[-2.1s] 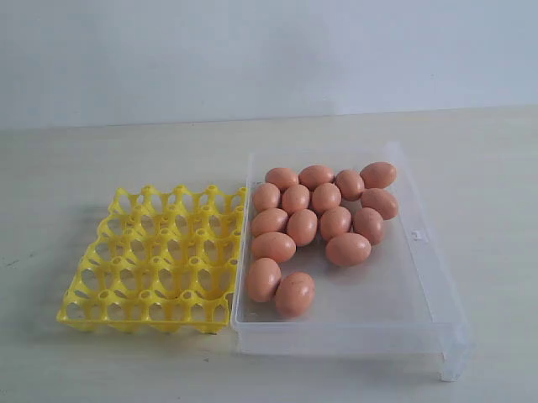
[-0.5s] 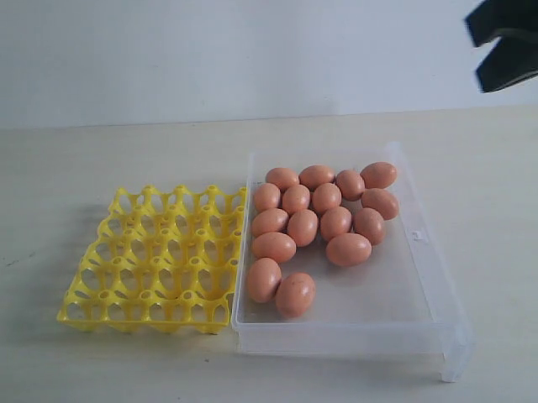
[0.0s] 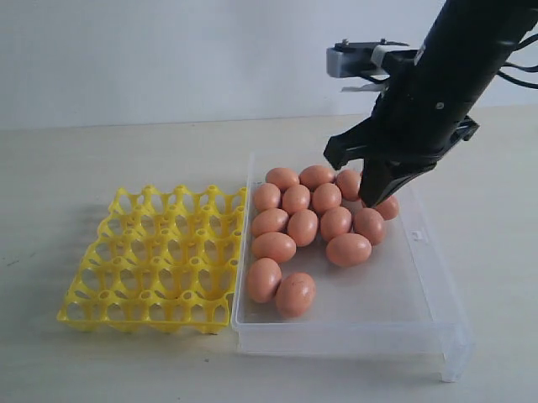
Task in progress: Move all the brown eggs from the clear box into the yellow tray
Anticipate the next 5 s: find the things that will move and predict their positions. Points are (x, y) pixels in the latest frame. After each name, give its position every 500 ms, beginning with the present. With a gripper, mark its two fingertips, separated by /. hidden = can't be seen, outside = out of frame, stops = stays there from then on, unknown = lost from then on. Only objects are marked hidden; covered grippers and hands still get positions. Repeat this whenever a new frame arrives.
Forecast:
brown egg: (348, 249) (348, 249) (349, 255) (350, 261) (300, 204) (217, 106) (129, 134) (111, 173) hidden hidden hidden
robot's right gripper: (367, 197)/(368, 197) (349, 206)/(372, 198) (332, 235)/(360, 208) (332, 266)/(344, 231) (327, 285)/(337, 255) (227, 115)/(266, 101) (93, 142)/(131, 132) (94, 176)/(127, 165) (97, 189)/(129, 178) (94, 188)/(130, 176) (92, 182)/(130, 170)

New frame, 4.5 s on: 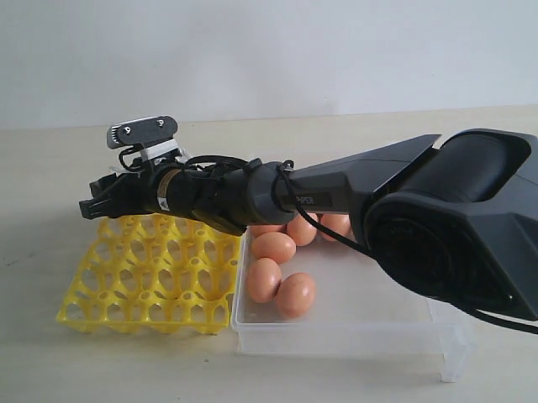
yellow egg tray: (160, 259) (157, 258) (155, 258) (153, 257) (150, 253) (150, 253) (153, 255) (163, 268) (181, 290) stops
clear plastic box: (343, 257) (343, 257) (343, 257) (343, 257) (343, 257) (343, 257) (343, 257) (351, 257) (371, 257) stops
brown egg: hidden hidden (119, 196) (117, 196) hidden hidden hidden hidden hidden (113, 233) (113, 233)
brown egg: (295, 295) (295, 295) (295, 295) (295, 295) (295, 295) (295, 295) (295, 295) (317, 298) (371, 307) (348, 307) (331, 303)
brown egg: (335, 223) (335, 223) (335, 223) (335, 223) (335, 223) (335, 223) (335, 223) (341, 224) (356, 224) stops
brown egg: (302, 227) (302, 227) (302, 227) (302, 227) (302, 227) (302, 227) (302, 227) (308, 228) (324, 230) stops
brown egg: (263, 280) (263, 280) (263, 280) (263, 280) (263, 280) (263, 280) (263, 280) (274, 283) (301, 290) (301, 293) (297, 286)
brown egg: (273, 247) (273, 247) (273, 247) (273, 247) (273, 247) (273, 247) (273, 247) (279, 248) (295, 252) stops
robot's right gripper: (94, 188)/(130, 176) (92, 182)/(130, 170) (81, 175)/(120, 161) (60, 185)/(101, 168) (93, 211)/(126, 192) (113, 183)/(114, 182) (122, 200)/(123, 200) (159, 291)/(160, 291) (128, 254)/(156, 232) (218, 163)/(255, 138) (341, 226)/(382, 213)

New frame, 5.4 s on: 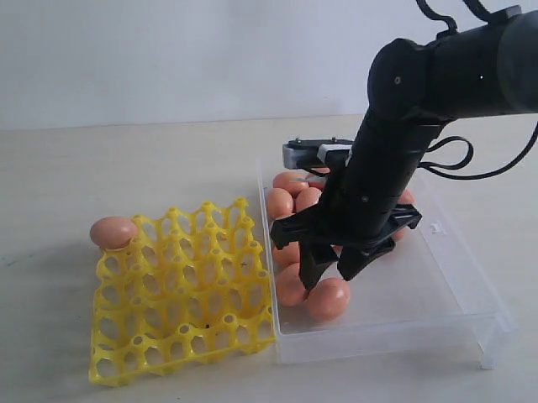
brown egg: (329, 299) (328, 302) (341, 287) (346, 284) hidden hidden hidden hidden hidden (156, 224) (156, 224)
robot's right gripper: (303, 279)/(343, 272) (307, 306)/(354, 296) (315, 296)/(360, 290) (313, 285)/(357, 279) (321, 275)/(355, 267) (198, 119)/(238, 113) (113, 173)/(149, 169) (120, 193)/(154, 187) (123, 197)/(158, 190) (122, 190)/(161, 183) (230, 118)/(259, 111)

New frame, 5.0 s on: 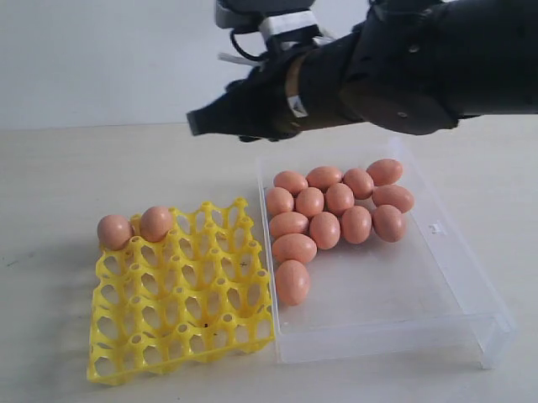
brown egg: (356, 224) (356, 224) (356, 226) (357, 229) (355, 206) hidden hidden hidden hidden (188, 214) (188, 214)
robot's right gripper: (230, 118)/(259, 111) (345, 207)/(372, 201) (332, 210)/(362, 205) (334, 235)/(372, 230) (334, 216)/(365, 209) (218, 143)/(253, 132) (176, 182)/(209, 176) (167, 202)/(201, 196) (155, 169)/(196, 164) (292, 143)/(293, 143) (341, 179)/(357, 163)

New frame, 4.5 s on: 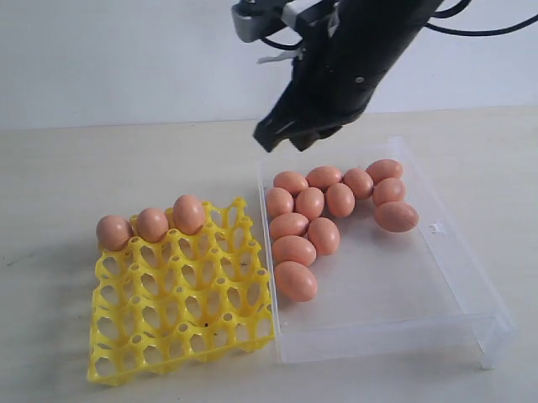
clear plastic box: (371, 257) (371, 257) (371, 257) (371, 257) (371, 257) (371, 257) (371, 257) (367, 255) (364, 254) (361, 253) (360, 253)
brown egg: (324, 236) (324, 236) (324, 236) (324, 236) (324, 236) (324, 236) (318, 229) (319, 229) (320, 229) (317, 226) (310, 178)
brown egg: (396, 217) (396, 217) (396, 217) (406, 228) (411, 236) (405, 227) (371, 243) (343, 254) (331, 259) (324, 260) (316, 259)
brown egg: (296, 281) (296, 281) (296, 281) (296, 281) (296, 281) (296, 281) (295, 281) (294, 288) (292, 289) (290, 289) (286, 294)
brown egg: (294, 251) (294, 251) (294, 251) (294, 251) (294, 251) (294, 251) (294, 251) (293, 257) (292, 256) (287, 251) (281, 254)
robot's right gripper: (292, 143)/(293, 143) (341, 179)/(357, 163) (362, 202)/(381, 178) (372, 237)/(390, 213) (368, 243)/(388, 221) (332, 196)/(366, 192) (302, 233)/(332, 225) (294, 226)/(325, 218) (293, 237)/(329, 226) (290, 229)/(326, 219) (285, 191)/(316, 182)

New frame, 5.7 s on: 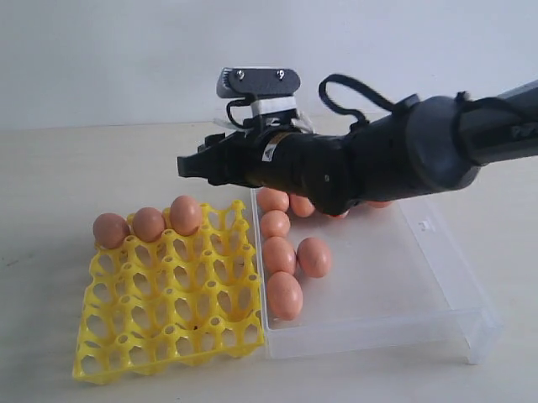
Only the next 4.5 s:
brown egg: (314, 257) (314, 257) (314, 257) (314, 257) (314, 257) (315, 257) (315, 258) (319, 258) (321, 253) (302, 196)
robot's right gripper: (200, 156)/(237, 152) (189, 174)/(224, 169) (186, 187)/(219, 182) (189, 197)/(222, 191) (188, 195)/(225, 188) (191, 165)/(235, 157) (308, 222)/(348, 212) (296, 258)/(333, 249) (294, 259)/(328, 250) (281, 201)/(313, 191)

